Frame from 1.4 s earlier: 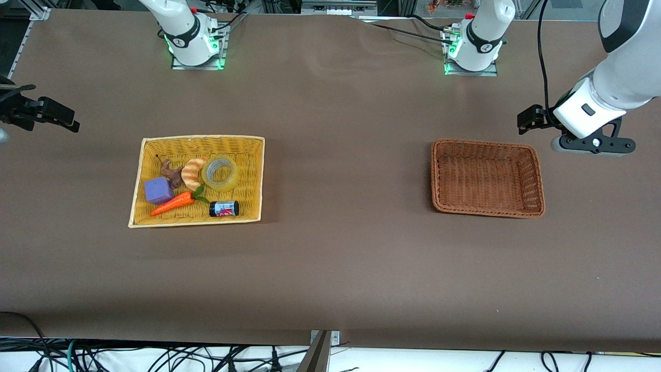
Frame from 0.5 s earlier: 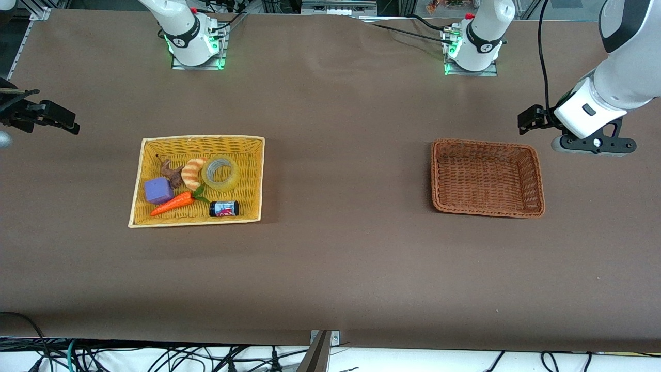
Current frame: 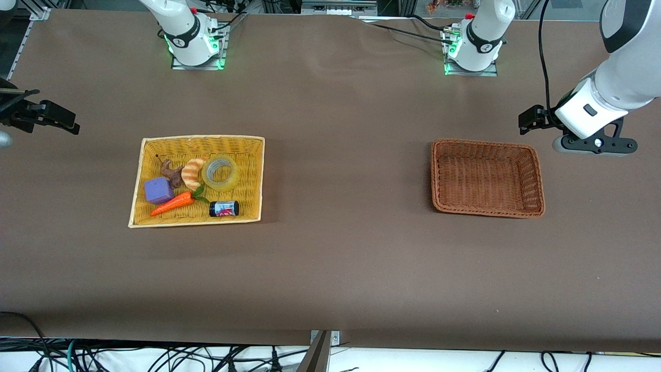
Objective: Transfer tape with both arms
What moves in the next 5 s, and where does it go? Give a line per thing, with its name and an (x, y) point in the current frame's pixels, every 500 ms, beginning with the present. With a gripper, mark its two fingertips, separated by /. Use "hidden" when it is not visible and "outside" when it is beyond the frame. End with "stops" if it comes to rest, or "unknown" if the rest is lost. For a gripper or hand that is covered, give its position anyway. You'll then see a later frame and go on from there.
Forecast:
robot's left gripper: (523, 130)/(562, 133) (522, 132)/(560, 134) (522, 132)/(561, 135) (522, 132)/(561, 135) (522, 132)/(561, 135) (522, 132)/(561, 135) (520, 132)/(559, 135) (520, 133)/(559, 137) (519, 136)/(558, 139) (514, 137)/(553, 141) (515, 142)/(553, 145)
robot's right gripper: (34, 129)/(76, 131) (34, 129)/(76, 131) (33, 129)/(76, 131) (74, 153)/(111, 153) (145, 177)/(178, 179) (190, 180)/(221, 184) (206, 180)/(234, 185) (215, 177)/(242, 182) (221, 174)/(241, 178) (228, 176)/(234, 177) (238, 169)/(244, 170)

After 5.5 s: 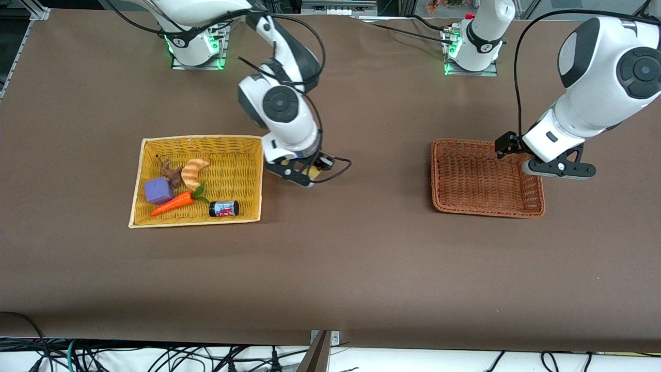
yellow tape roll: (307, 165) (325, 162) (344, 159) (345, 158) (345, 158) (345, 158) (345, 158) (345, 158) (345, 158) (345, 159) (350, 162)
robot's left gripper: (501, 154)/(536, 158) (484, 161)/(519, 164) (470, 166)/(503, 169) (465, 165)/(498, 168) (457, 163)/(490, 166) (407, 160)/(437, 161) (368, 153)/(396, 153) (347, 150)/(373, 148) (351, 157)/(375, 155) (348, 155)/(367, 154) (355, 157)/(361, 157)
robot's right gripper: (312, 166)/(318, 168) (349, 160)/(355, 163) (353, 162)/(359, 165) (353, 161)/(366, 167) (305, 158)/(337, 167) (152, 167)/(191, 168) (78, 167)/(117, 171) (20, 135)/(62, 142) (26, 123)/(66, 130) (29, 134)/(70, 136) (29, 134)/(71, 137)

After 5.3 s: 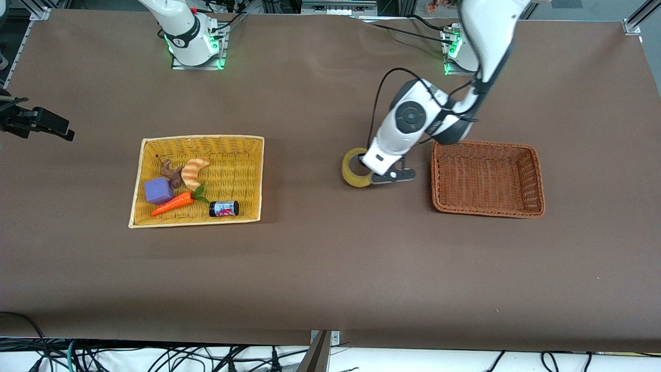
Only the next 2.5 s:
yellow tape roll: (359, 167) (429, 169) (443, 171) (455, 173) (463, 175) (463, 175)
robot's left gripper: (371, 165)/(377, 164) (442, 169)/(449, 170) (482, 171)/(489, 172) (474, 174)/(480, 176) (468, 173)/(488, 178) (482, 165)/(512, 172)

